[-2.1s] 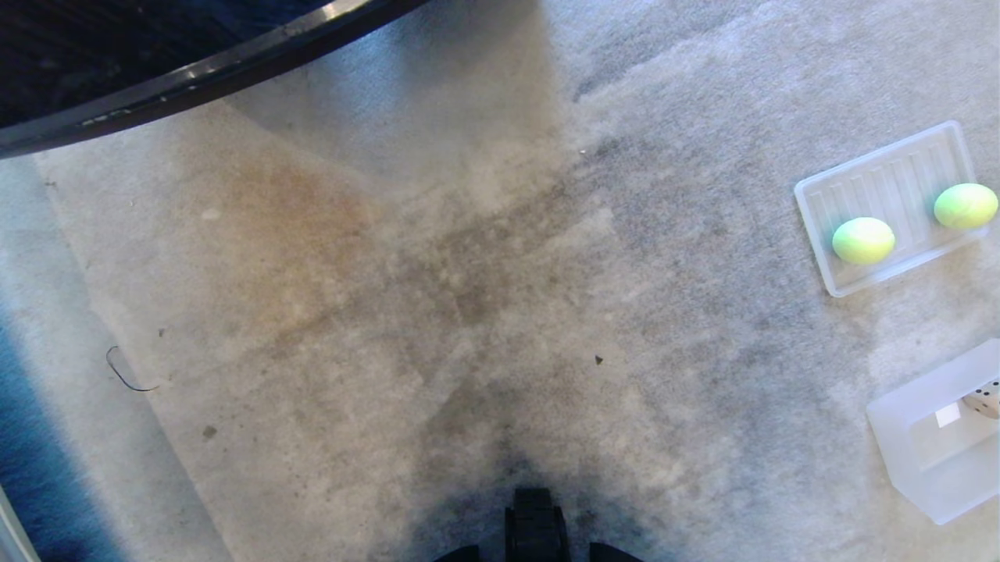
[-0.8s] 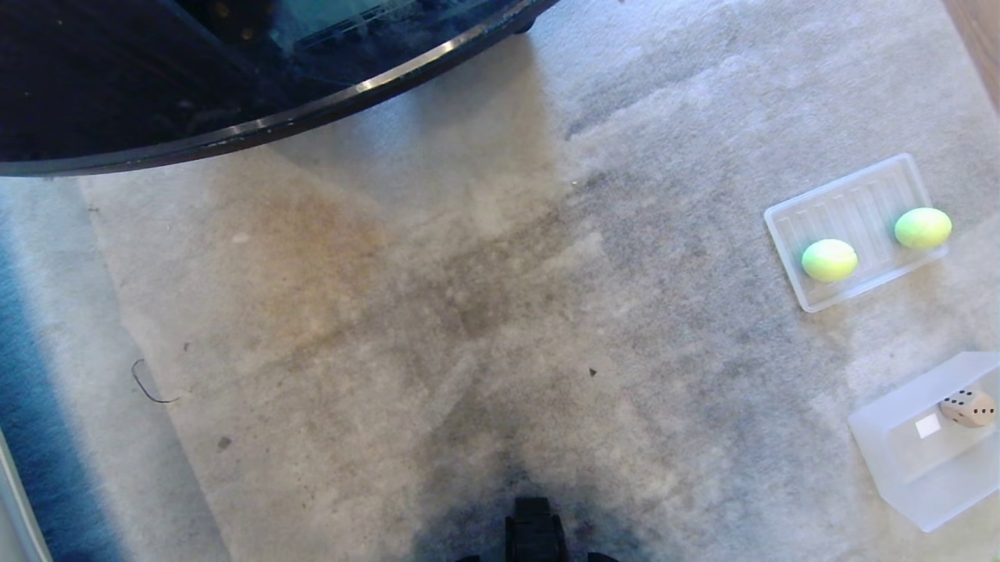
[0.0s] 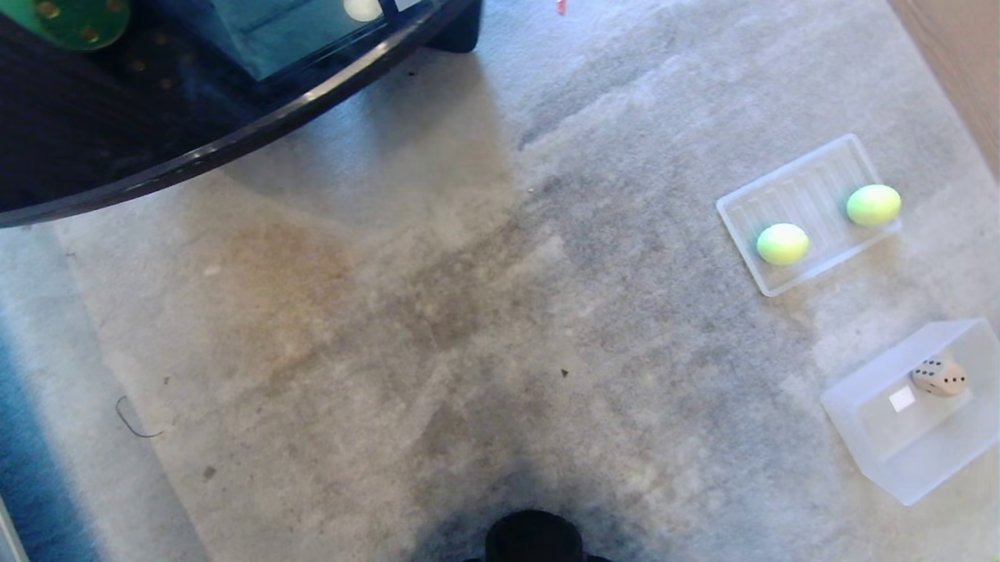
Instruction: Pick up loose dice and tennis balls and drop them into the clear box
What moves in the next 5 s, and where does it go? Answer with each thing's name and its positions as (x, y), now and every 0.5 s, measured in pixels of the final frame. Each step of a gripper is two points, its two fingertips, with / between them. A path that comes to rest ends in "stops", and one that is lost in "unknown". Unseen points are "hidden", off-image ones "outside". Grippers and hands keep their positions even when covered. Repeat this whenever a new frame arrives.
yellow die: hidden hidden hidden hidden hidden hidden (952, 371) (841, 266) (793, 279) stops
wooden die: (939, 378) (838, 281) (800, 253) (824, 238) (857, 217) (872, 211) (872, 211) (880, 208) (887, 205) stops
tennis ball: (873, 205) (726, 136) (673, 116) (693, 85) (721, 41) (734, 23) stops
robot's right gripper: outside outside outside outside outside outside (927, 364)/(977, 372) (852, 231)/(908, 248) (897, 243)/(955, 261) outside outside

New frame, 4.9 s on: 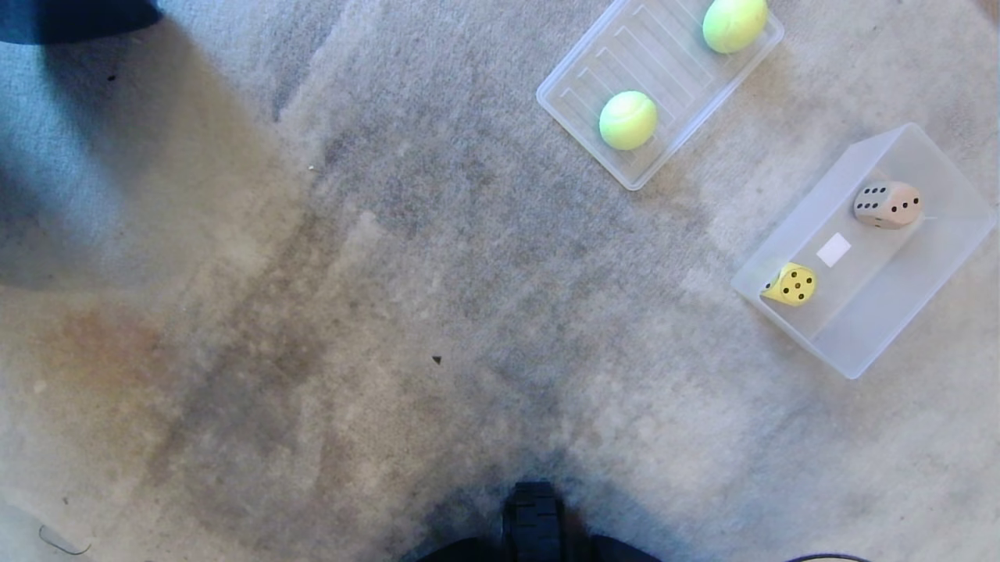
yellow die: (789, 284) (789, 284) (789, 284) (789, 284) (783, 287) (762, 299) (741, 311) (727, 322) (721, 334) (721, 364) (727, 411)
wooden die: (887, 205) (887, 205) (887, 205) (887, 205) (879, 209) (849, 228) (819, 246) (799, 262) (789, 274) (788, 304) (794, 348)
tennis ball: (734, 23) (734, 23) (734, 23) (734, 23) (728, 34) (703, 71) (679, 109) (662, 138) (655, 157) (654, 187) (659, 228)

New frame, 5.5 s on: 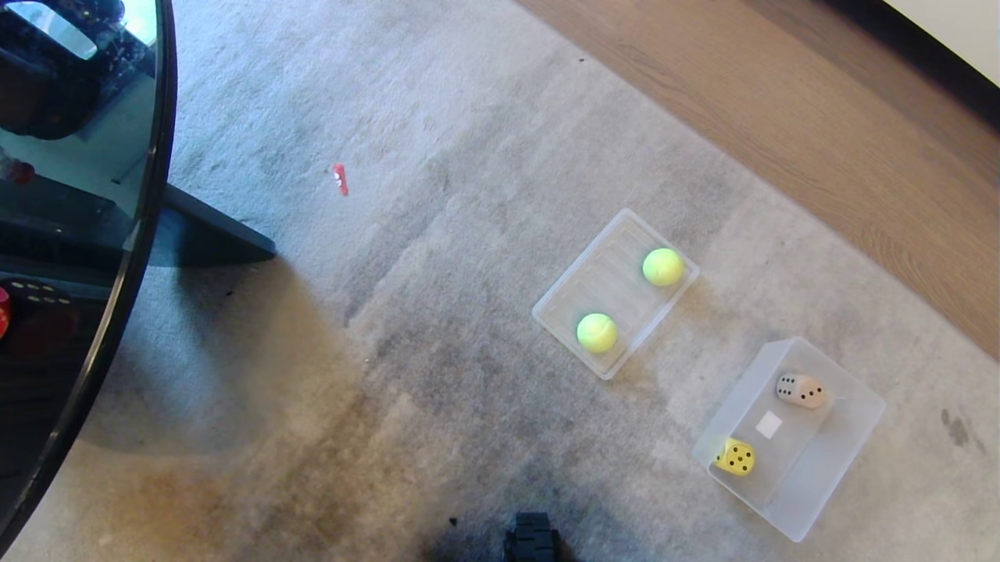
yellow die: (733, 456) (739, 461) (764, 485) (780, 495) (783, 490) (791, 479) stops
wooden die: (800, 390) (809, 397) (840, 427) (859, 441) (862, 437) (878, 427) stops
tennis ball: (662, 267) (673, 269) (716, 286) (742, 292) (747, 287) (767, 271) stops
robot's right gripper: outside outside outside outside outside outside outside (960, 370)/(963, 371) (865, 290)/(914, 308) (809, 266)/(859, 295) (783, 256)/(829, 290)

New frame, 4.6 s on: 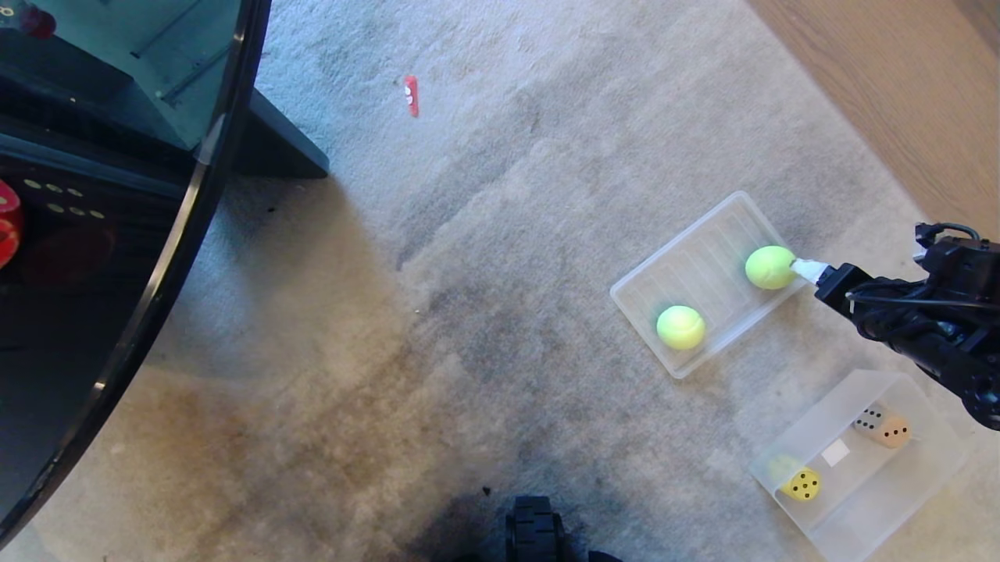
yellow die: (794, 479) (794, 479) (794, 479) (794, 479) (794, 479) (794, 479) (794, 479) (794, 479) (789, 484) (781, 493) (773, 504)
wooden die: (881, 426) (881, 426) (881, 426) (881, 426) (881, 426) (881, 426) (881, 426) (881, 426) (873, 431) (859, 440) (845, 452)
tennis ball: (770, 267) (770, 267) (770, 267) (788, 260) (809, 252) (820, 248) hidden hidden hidden hidden hidden
robot's right gripper: (800, 263)/(849, 295) (781, 253)/(825, 288) (764, 251)/(806, 285) (766, 256)/(791, 276) (778, 254)/(801, 272) (875, 229)/(907, 251) outside outside outside stops

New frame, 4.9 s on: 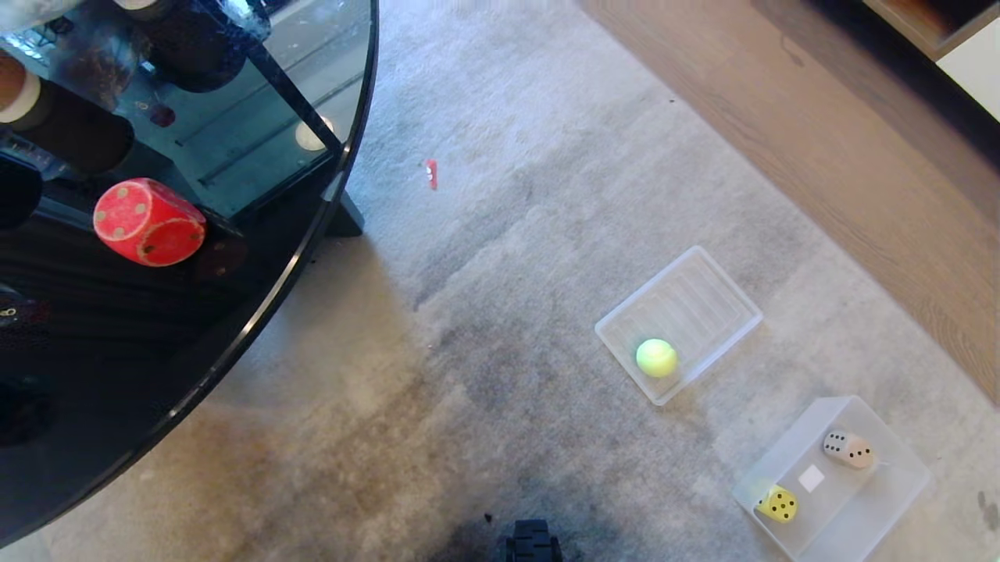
yellow die: (775, 501) (768, 509) (748, 493) (686, 449) (685, 437) (694, 423) (703, 413) (711, 407) stops
wooden die: (848, 450) (836, 458) (814, 437) (742, 380) (741, 366) (755, 350) (773, 337) (788, 328) stops
tennis ball: hidden hidden hidden hidden hidden hidden hidden hidden hidden (829, 356) (775, 361)
robot's right gripper: outside outside outside outside outside outside outside outside (969, 438)/outside (813, 346)/(847, 368) (762, 353)/(800, 381)

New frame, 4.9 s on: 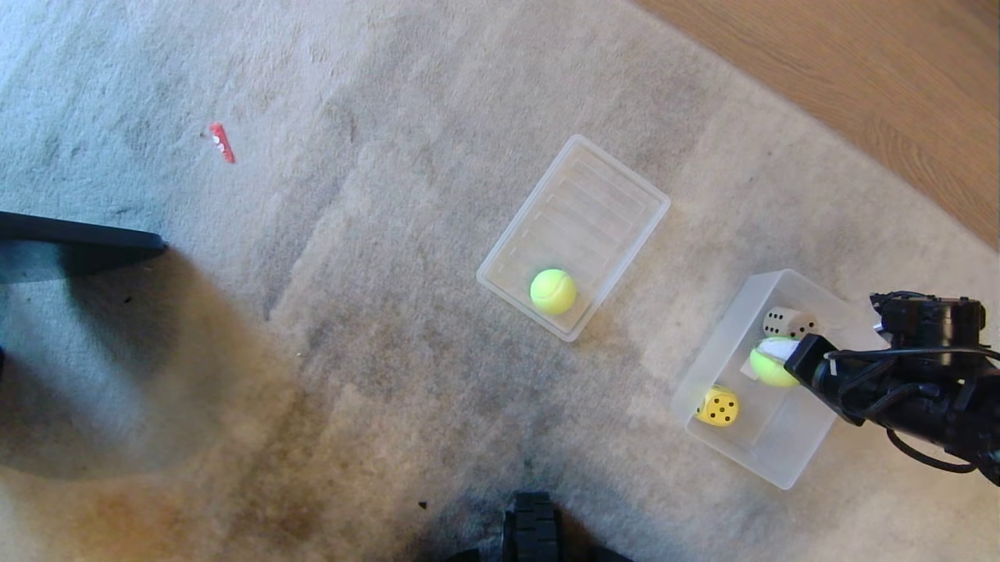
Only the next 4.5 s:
yellow die: (712, 406) (712, 406) (712, 406) (712, 406) (712, 406) (710, 408) (698, 419) (688, 431) (682, 441) (714, 465)
wooden die: (791, 326) (791, 326) (792, 326) (792, 326) (790, 327) (784, 330) (763, 344) (746, 359) (735, 370) (773, 400)
tennis ball: (778, 362) (758, 352) (755, 348) (755, 347) (753, 348) (748, 350) (731, 363) (717, 378) (708, 389) (744, 415)
robot's right gripper: (765, 351)/(800, 378) (769, 349)/(819, 383) (877, 357)/(881, 359) outside outside outside outside outside outside outside

